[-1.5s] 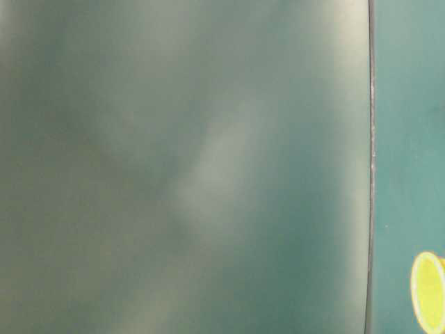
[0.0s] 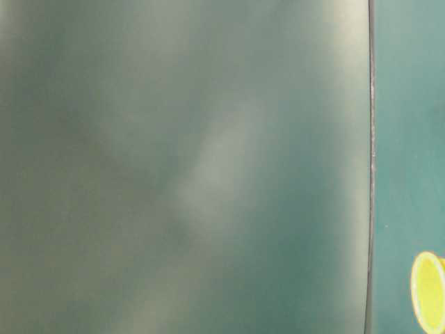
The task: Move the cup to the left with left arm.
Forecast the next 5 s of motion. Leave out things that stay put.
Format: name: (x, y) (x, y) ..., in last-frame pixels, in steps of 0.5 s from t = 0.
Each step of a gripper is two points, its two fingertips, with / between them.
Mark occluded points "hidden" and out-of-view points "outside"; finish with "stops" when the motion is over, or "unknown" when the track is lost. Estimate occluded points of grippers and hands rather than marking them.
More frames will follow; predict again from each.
yellow plastic cup: (432, 292) (432, 292) (432, 292) (432, 292) (432, 292) (432, 292) (417, 289) (421, 313) hidden hidden hidden
black robot gripper: outside outside outside (438, 313)/(444, 332) (440, 296)/(444, 327) (441, 280)/(444, 321) (423, 278)/(444, 302) (424, 306)/(444, 323) outside outside outside

